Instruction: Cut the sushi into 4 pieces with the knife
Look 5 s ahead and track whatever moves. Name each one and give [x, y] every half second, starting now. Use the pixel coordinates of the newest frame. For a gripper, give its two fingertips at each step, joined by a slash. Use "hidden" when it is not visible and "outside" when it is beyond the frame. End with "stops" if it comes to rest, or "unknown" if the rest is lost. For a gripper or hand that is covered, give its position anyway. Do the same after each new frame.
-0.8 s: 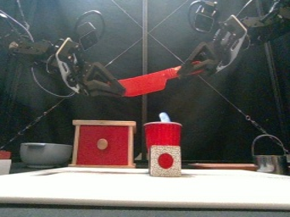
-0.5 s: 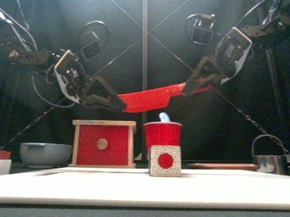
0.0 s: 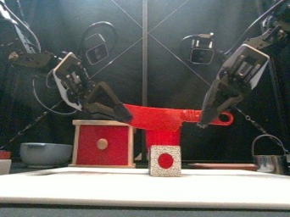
red plastic knife: [171, 118] [173, 130] [173, 133] [172, 139] [173, 151] [175, 152] [173, 136] [174, 132] [177, 148] [179, 159] [179, 157]
left gripper: [131, 120]/[130, 118] [133, 136]/[132, 134] [133, 139]/[132, 138] [131, 149]/[130, 147] [129, 163]/[129, 161] [130, 160]/[130, 157] [130, 143]/[130, 141] [129, 139]/[128, 137] [128, 157]/[128, 155] [129, 168]/[129, 166] [128, 167]/[128, 165]
right gripper: [203, 126]/[199, 124] [205, 136]/[202, 134] [205, 140]/[201, 138] [203, 145]/[200, 143] [205, 157]/[202, 155] [207, 159]/[204, 157] [205, 143]/[202, 141] [207, 140]/[204, 138] [210, 157]/[207, 155] [212, 168]/[208, 166] [213, 167]/[209, 165]

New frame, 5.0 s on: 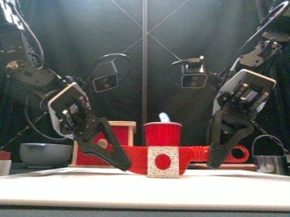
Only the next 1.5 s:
red plastic knife: [179, 158] [177, 126] [177, 129] [179, 145]
left gripper: [128, 169]/[128, 166] [126, 138]/[126, 135] [124, 141]/[124, 139] [123, 159]/[124, 157]
right gripper: [213, 169]/[209, 167] [212, 135]/[208, 133] [213, 136]/[209, 135] [217, 155]/[213, 153]

